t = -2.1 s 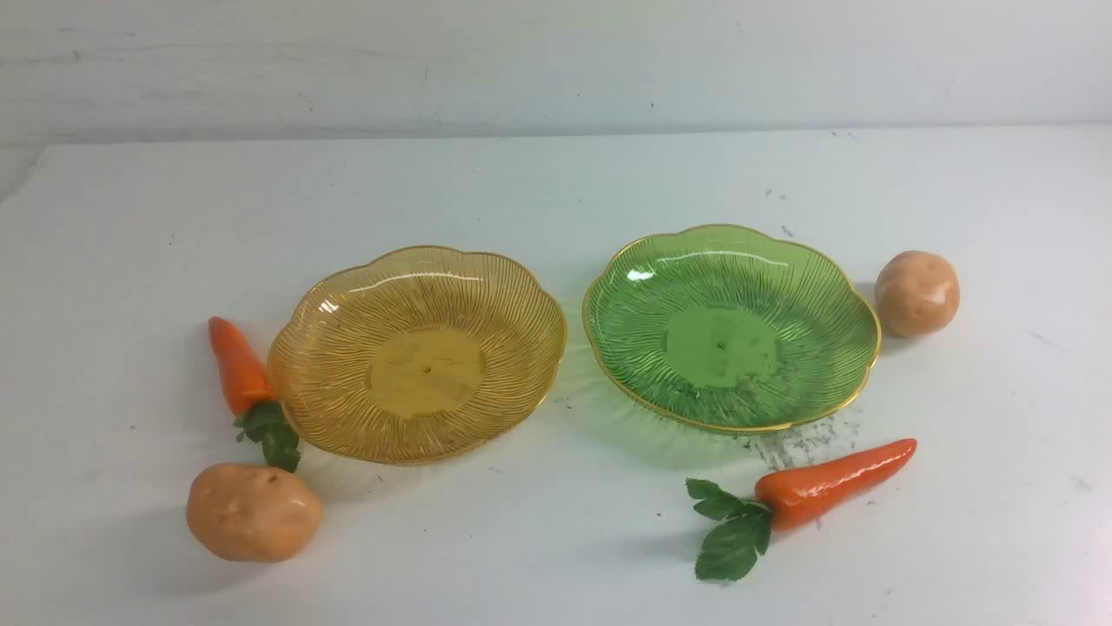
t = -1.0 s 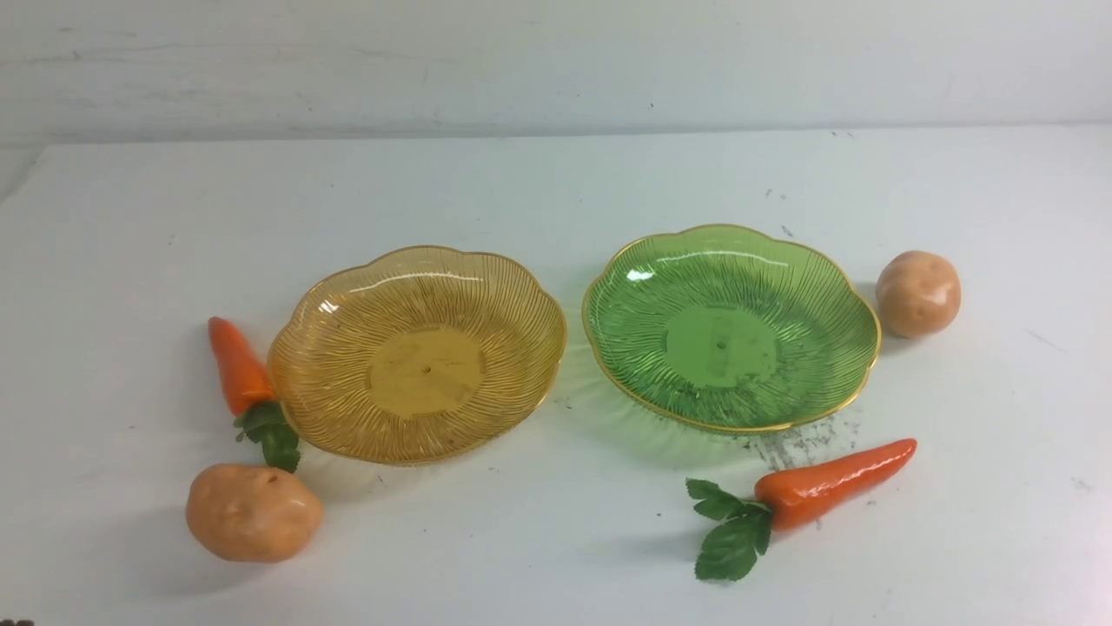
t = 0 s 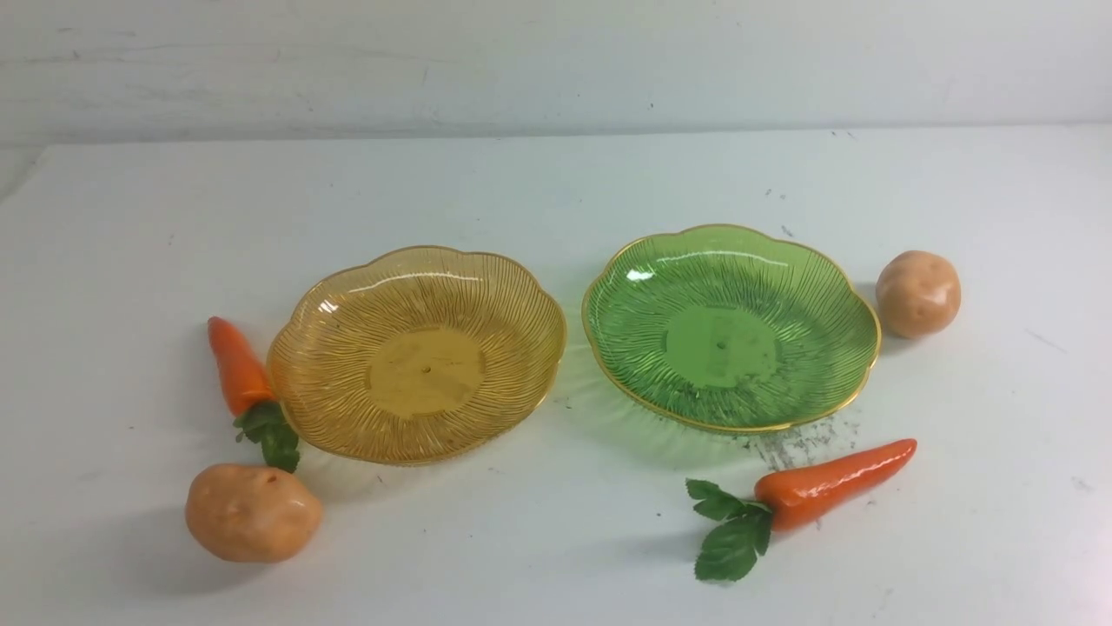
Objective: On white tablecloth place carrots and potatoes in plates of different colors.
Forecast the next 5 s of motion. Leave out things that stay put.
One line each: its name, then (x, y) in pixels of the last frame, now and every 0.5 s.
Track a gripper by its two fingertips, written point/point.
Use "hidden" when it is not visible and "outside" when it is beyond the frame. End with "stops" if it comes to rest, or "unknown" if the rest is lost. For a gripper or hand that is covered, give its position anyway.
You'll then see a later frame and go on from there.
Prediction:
large oval potato: (254, 513) (254, 513) (254, 513) (254, 513) (254, 513) (255, 516) (257, 522) (254, 501) (248, 468) (350, 355) (398, 370)
robot's left gripper: outside outside outside (259, 532)/(259, 532) (268, 448)/(289, 472) (233, 462)/(277, 525) (239, 478)/(276, 541) (238, 473)/(274, 530) (228, 425)/(272, 479) (351, 291)/(414, 314) (372, 345)/(432, 365)
robot's right gripper: outside outside outside outside (1073, 618)/(1073, 618) (1068, 612)/(1068, 612) (1065, 611)/(1065, 611) (1065, 598)/(1065, 598) (1065, 598)/(1065, 598) (1052, 594)/(1052, 594) (1050, 600)/(1050, 600)

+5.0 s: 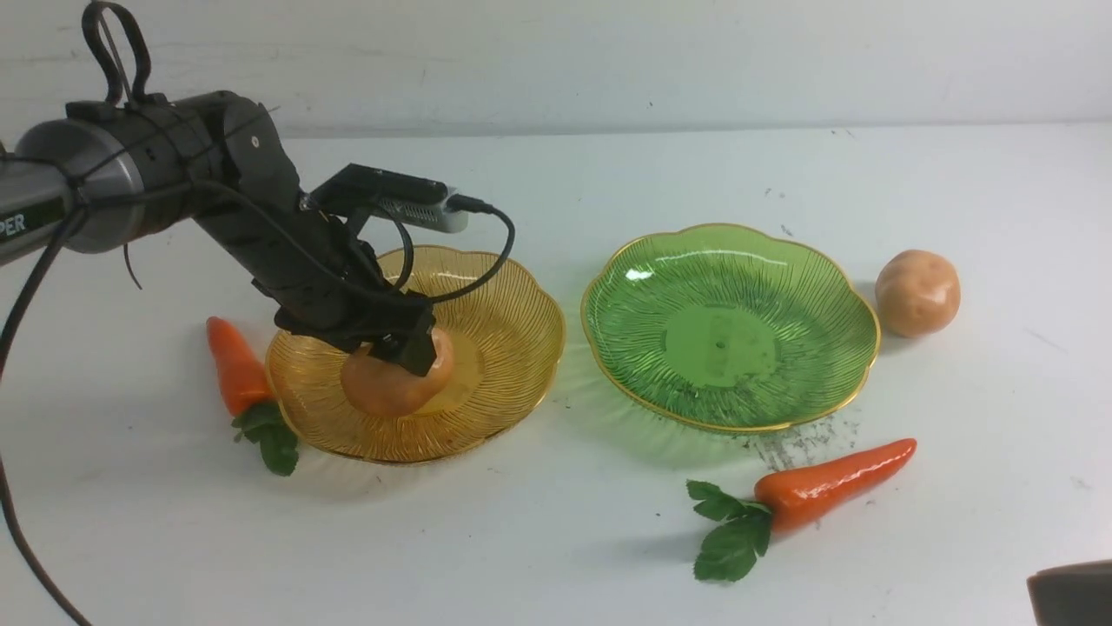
large oval potato: (398, 370) (413, 363) (415, 355) stops
orange carrot with green leaves: (794, 503) (794, 503) (794, 503) (794, 503) (794, 503) (795, 504) (798, 511) (847, 543) (885, 494) (822, 352) (755, 299)
green translucent plate: (730, 329) (730, 329) (730, 329) (730, 329) (730, 329) (730, 329) (730, 329) (730, 329) (718, 317) (700, 300) (700, 301)
robot's left gripper: (372, 345)/(432, 365) (364, 299)/(426, 317) (242, 271)/(242, 271) (175, 440)/(175, 440) (147, 444)/(147, 444) stops
robot's right gripper: (1050, 600)/(1050, 600) (1050, 602)/(1050, 602) (1053, 602)/(1053, 602) (1004, 489)/(1006, 489) (878, 437)/(935, 438) (827, 482)/(925, 485) (790, 445)/(883, 453) (815, 522)/(901, 526) (828, 512)/(867, 512) (743, 250)/(779, 252) (712, 254)/(744, 255)

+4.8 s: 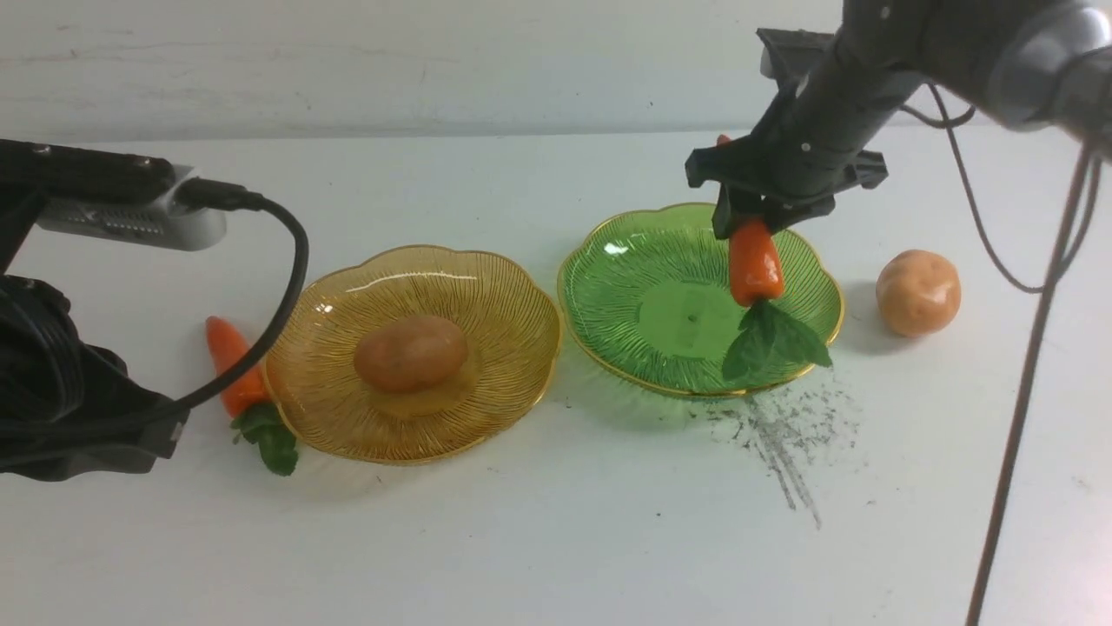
orange carrot with green leaves: (761, 285) (745, 320) stops
orange carrot with green leaves: (252, 395) (252, 395) (252, 395) (252, 395) (252, 395) (235, 407) (178, 371) (391, 217) (622, 263) (669, 300) (672, 322)
robot's left gripper: (145, 448)/(145, 448) (147, 448)/(147, 448) (93, 441)/(100, 441) (87, 399)/(129, 395) (160, 323)/(204, 311) (185, 384)/(258, 363) (175, 386)/(219, 378) (350, 136)/(394, 128) (674, 236)/(714, 239) (647, 276)/(715, 283) (605, 47)/(605, 48)
robot's right gripper: (719, 230)/(752, 231) (702, 246)/(757, 247) (811, 171)/(857, 171) (1098, 349)/(1098, 349) outside outside outside outside outside outside outside

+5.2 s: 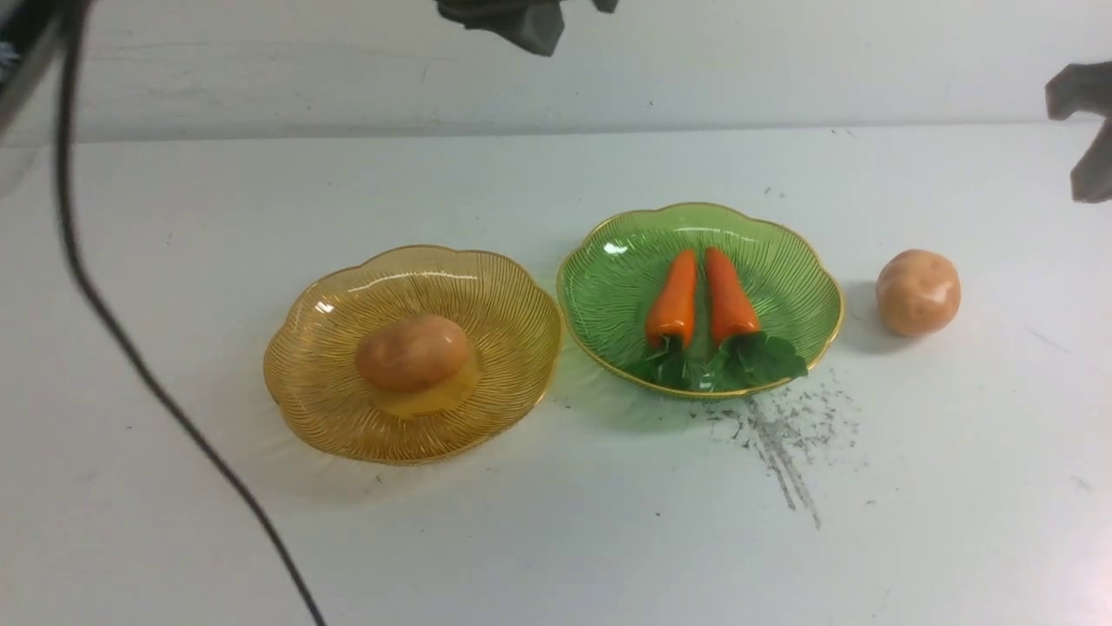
large oval potato: (414, 353) (414, 353) (414, 353) (414, 353) (414, 353) (414, 353) (411, 352) (391, 347) (405, 351) (424, 351) (422, 351)
round potato: (917, 294) (917, 294) (919, 294) (923, 271) (856, 145) (542, 281) (518, 336) (508, 343) (493, 352) (506, 351) (506, 353)
robot's left gripper: (547, 38)/(547, 38) (328, 165)/(328, 165) (295, 170)/(295, 170) (295, 170)/(295, 170) (295, 170)/(295, 170) (281, 164)/(281, 164) (275, 161)/(275, 161) (275, 161)/(275, 161) (210, 126)/(210, 126) outside outside
robot's right gripper: (1087, 189)/(1088, 189) (961, 220)/(1021, 232) (879, 270)/(961, 287) (880, 294)/(951, 308) (792, 92)/(858, 117) (475, 296)/(540, 284) (460, 343)/(529, 329) (469, 333)/(541, 315) outside outside outside

